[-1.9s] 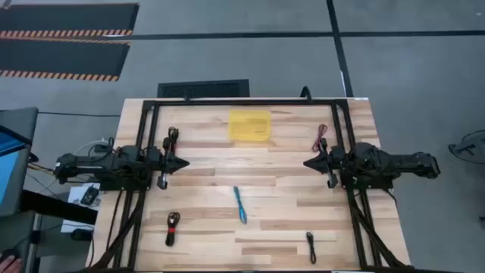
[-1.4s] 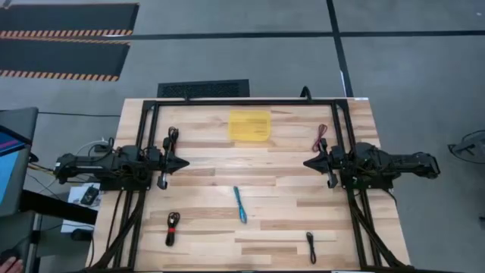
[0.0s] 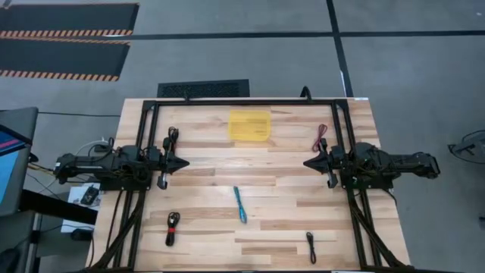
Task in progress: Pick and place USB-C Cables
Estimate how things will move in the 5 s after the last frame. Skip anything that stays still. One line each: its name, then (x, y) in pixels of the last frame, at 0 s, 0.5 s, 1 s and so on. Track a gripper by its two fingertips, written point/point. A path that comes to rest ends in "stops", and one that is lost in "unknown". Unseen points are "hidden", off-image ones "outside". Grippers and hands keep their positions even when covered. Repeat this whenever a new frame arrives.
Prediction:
robot's left gripper: (189, 164)/(189, 164) (190, 164)/(190, 164) (189, 159)/(189, 159) (189, 153)/(189, 153) (189, 151)/(189, 151) (191, 150)/(192, 151) (185, 140)/(188, 143) (175, 136)/(181, 139) (173, 140)/(179, 142) stops
robot's right gripper: (304, 165)/(303, 164) (304, 165)/(303, 164) (303, 159)/(304, 157) (305, 155)/(305, 153) (306, 146)/(306, 144) (302, 149)/(302, 146) (297, 144)/(299, 141) (293, 129)/(296, 126) (277, 126)/(282, 122) (262, 128)/(267, 123) (263, 133)/(268, 127)

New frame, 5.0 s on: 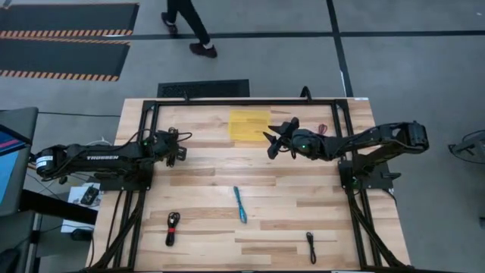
black coiled cable with red tie: (172, 142) (170, 142) (187, 133) (204, 124) (225, 123) (246, 125) stops
robot's left gripper: (173, 144)/(178, 145) (166, 145)/(171, 146) (174, 144)/(176, 145) (200, 128)/(201, 129) (243, 114)/(243, 116) (255, 123)/(255, 125) (250, 121)/(251, 126) (248, 121)/(250, 127) (236, 127)/(237, 131) (223, 141)/(225, 145) (214, 138)/(216, 141)
robot's right gripper: (263, 133)/(268, 127) (263, 133)/(269, 127) (264, 136)/(270, 129) (274, 131)/(279, 124) (277, 134)/(283, 126) (279, 137)/(285, 130) (279, 137)/(285, 130) (281, 135)/(287, 128) (296, 128)/(304, 124) (296, 133)/(304, 131) (274, 123)/(278, 116)

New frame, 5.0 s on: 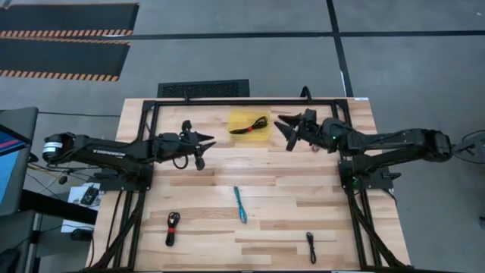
red and black coiled wire: (320, 138) (320, 138) (320, 138) (320, 138) (319, 139) (317, 140) (301, 138) (268, 145) (248, 170) (246, 169) (249, 159)
robot's left gripper: (214, 138)/(216, 141) (213, 143)/(214, 147) (212, 143)/(213, 147) (217, 145)/(218, 149) (225, 145)/(226, 148) (224, 145)/(225, 148) (226, 144)/(227, 147) (234, 146)/(236, 154) (249, 155)/(249, 165) (252, 161)/(252, 163) (251, 148)/(252, 157)
robot's right gripper: (274, 123)/(278, 116) (285, 118)/(292, 115) (306, 129)/(314, 130) (314, 138)/(323, 139) (316, 138)/(323, 137) (317, 143)/(321, 142) (301, 140)/(301, 140) (268, 148)/(268, 148) (249, 173)/(249, 173) (247, 171)/(247, 170) (252, 160)/(252, 160)

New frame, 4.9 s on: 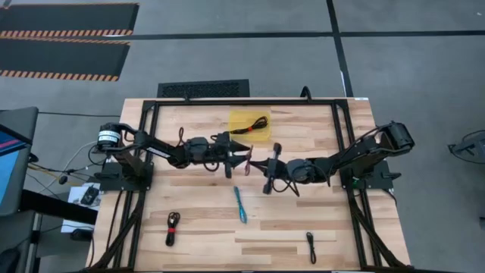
red and black coiled wire: (249, 160) (252, 155) (253, 153) (252, 153) (251, 153) hidden (247, 121) (255, 126) (264, 130) stops
robot's left gripper: (251, 150)/(252, 157) (251, 152)/(251, 163) (252, 148)/(253, 159) (260, 151)/(261, 163) (260, 154)/(260, 155) (246, 123)/(246, 123) (250, 118)/(250, 119) (248, 112)/(250, 121) (248, 113)/(250, 122) (233, 136)/(235, 143) (221, 153)/(223, 160)
robot's right gripper: (251, 161)/(251, 161) (255, 153)/(255, 153) (257, 150)/(257, 150) (255, 154)/(255, 154) (255, 154)/(255, 154) (259, 149)/(261, 145) (258, 149)/(261, 145) (259, 149)/(262, 146) (275, 139)/(279, 136) (282, 139)/(286, 134) (274, 139)/(279, 130)

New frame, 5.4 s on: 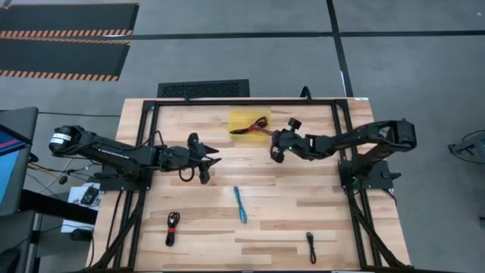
red and black coiled wire: (264, 131) (253, 127) (243, 121) (242, 123) stops
thick black coiled cable with red tie: (172, 228) (172, 228) (172, 228) (172, 228) (172, 228) (172, 228) (172, 228) (172, 227) (179, 211) (205, 168) (226, 136)
robot's left gripper: (219, 151)/(222, 158) (219, 150)/(222, 156) (219, 150)/(222, 156) (219, 151)/(221, 158) (218, 152)/(221, 158) (193, 193)/(196, 197) (169, 222)/(174, 226) (168, 226)/(179, 231) (176, 215)/(179, 218) (201, 172)/(202, 175) (229, 120)/(230, 123)
robot's right gripper: (273, 134)/(274, 132) (264, 127)/(264, 127) (254, 122)/(254, 121) (261, 124)/(267, 118) (265, 122)/(271, 116) (264, 143)/(267, 139) (264, 148)/(269, 142) (263, 156)/(270, 147) (265, 155)/(272, 147) (268, 154)/(275, 146) (272, 153)/(279, 145)

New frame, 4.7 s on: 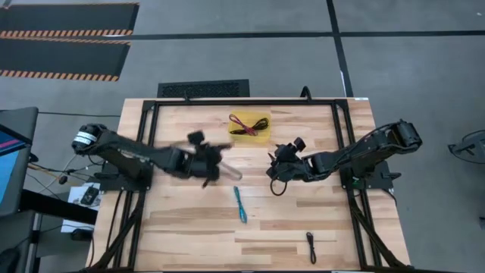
thick black coiled cable with red tie: (216, 151) (232, 126) (243, 114) (246, 119) (250, 124) stops
robot's left gripper: (216, 145)/(217, 148) (235, 108)/(236, 111) (243, 111)/(244, 114) (247, 117)/(248, 123) (244, 112)/(246, 122) (248, 138)/(248, 145) (252, 177)/(250, 184) (241, 180)/(240, 187) (239, 183)/(237, 190) stops
robot's right gripper: (268, 153)/(276, 145) (273, 152)/(281, 144) (275, 151)/(283, 143) (275, 151)/(283, 143) (275, 151)/(283, 143) (277, 152)/(286, 144) (277, 152)/(285, 144) (265, 166)/(269, 158) (265, 166)/(267, 160) (268, 161)/(270, 158) (266, 169)/(267, 167)

